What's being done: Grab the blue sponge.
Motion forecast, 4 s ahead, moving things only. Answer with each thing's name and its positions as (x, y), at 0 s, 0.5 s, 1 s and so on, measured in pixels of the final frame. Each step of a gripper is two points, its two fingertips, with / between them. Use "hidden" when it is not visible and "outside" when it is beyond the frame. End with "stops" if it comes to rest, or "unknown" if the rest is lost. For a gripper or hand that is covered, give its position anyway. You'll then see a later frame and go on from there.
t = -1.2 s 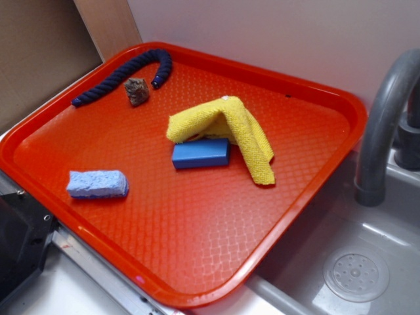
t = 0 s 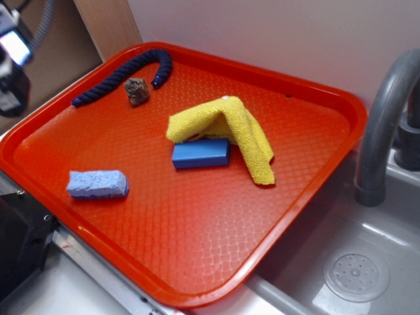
light blue sponge: (98, 184) (98, 184) (98, 184) (98, 184) (98, 184) (97, 186) (97, 187) (82, 134) (68, 81)
robot gripper: (18, 114)/(26, 62) (51, 143)/(56, 92) (74, 170)/(78, 119) (82, 193)/(86, 142) (90, 215)/(95, 165) (95, 208)/(99, 179) (96, 200)/(97, 186) (85, 145)/(82, 132) (74, 90)/(68, 78)

